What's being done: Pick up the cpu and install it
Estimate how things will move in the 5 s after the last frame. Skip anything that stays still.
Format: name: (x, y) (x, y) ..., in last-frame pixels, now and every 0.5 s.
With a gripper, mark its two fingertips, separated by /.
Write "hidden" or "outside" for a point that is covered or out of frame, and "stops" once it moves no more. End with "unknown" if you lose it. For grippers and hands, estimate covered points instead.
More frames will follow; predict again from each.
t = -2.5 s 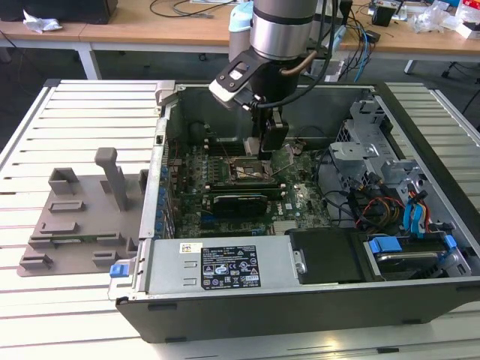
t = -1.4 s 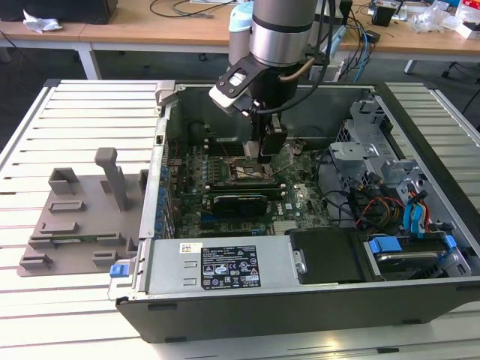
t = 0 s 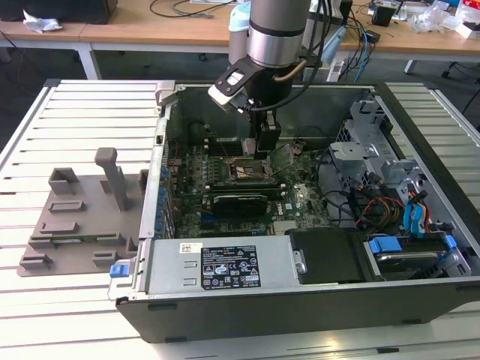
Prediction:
square silver CPU: (252, 147) (252, 149) (252, 150) (251, 152) (251, 155) (250, 157) (250, 160) (249, 162) (249, 165) stops
gripper: (259, 158)/(255, 142) (258, 160)/(255, 144) (258, 161)/(255, 145) (258, 163)/(255, 147) (258, 165)/(254, 149) (257, 166)/(254, 150) (256, 169)/(253, 154) (253, 172)/(250, 157) (252, 175)/(249, 160) stops

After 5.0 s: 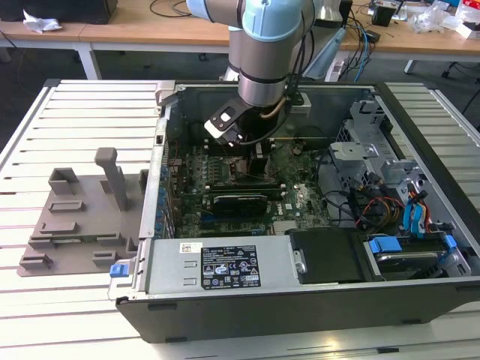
gripper: (251, 179)/(248, 164) (251, 180)/(248, 162) (251, 173)/(248, 157) (251, 166)/(251, 166) (252, 156)/(252, 156) (253, 149)/(253, 149) (254, 139)/(254, 139) (255, 135)/(255, 135) (255, 135)/(255, 135) (257, 135)/(257, 135) (272, 135)/(271, 134)

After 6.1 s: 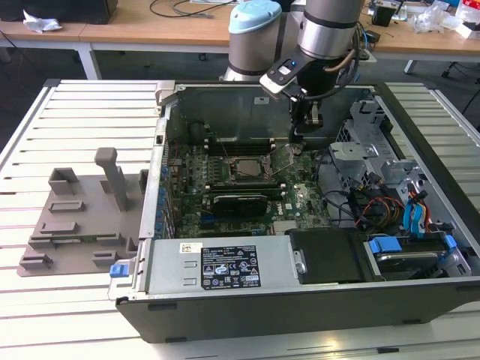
hinged metal CPU socket cover: (280, 160) (280, 160) (280, 160) (277, 159) (275, 157) (271, 157) (268, 156) (264, 155) (255, 163) (249, 168) (249, 168)
gripper: (295, 143)/(295, 142) (301, 149)/(301, 149) (300, 154)/(300, 154) (297, 154)/(297, 154) (289, 154)/(289, 154) (283, 154)/(283, 154) (280, 154)/(279, 154) (274, 154)/(274, 154) (269, 155)/(269, 154) (266, 155)/(266, 155) (264, 155)/(264, 155)

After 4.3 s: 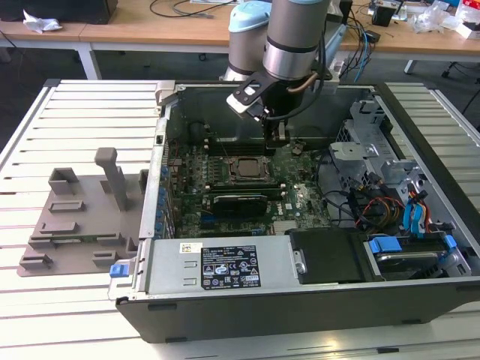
gripper: (267, 155)/(267, 155) (265, 155)/(265, 155) (260, 155)/(260, 155) (255, 156)/(255, 156) (247, 162)/(247, 162) (240, 168)/(240, 167) (240, 168)/(240, 168) (244, 169)/(244, 168) (249, 166)/(249, 166) (249, 161)/(249, 161) (250, 159)/(250, 159)

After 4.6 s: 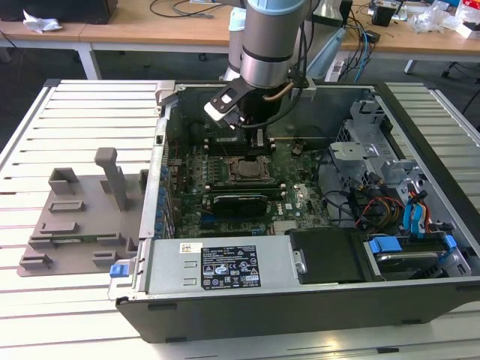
gripper: (250, 161)/(249, 160) (250, 158)/(250, 158) (250, 157)/(250, 157) (250, 155)/(250, 155) (251, 149)/(251, 149) (251, 145)/(251, 144) stops

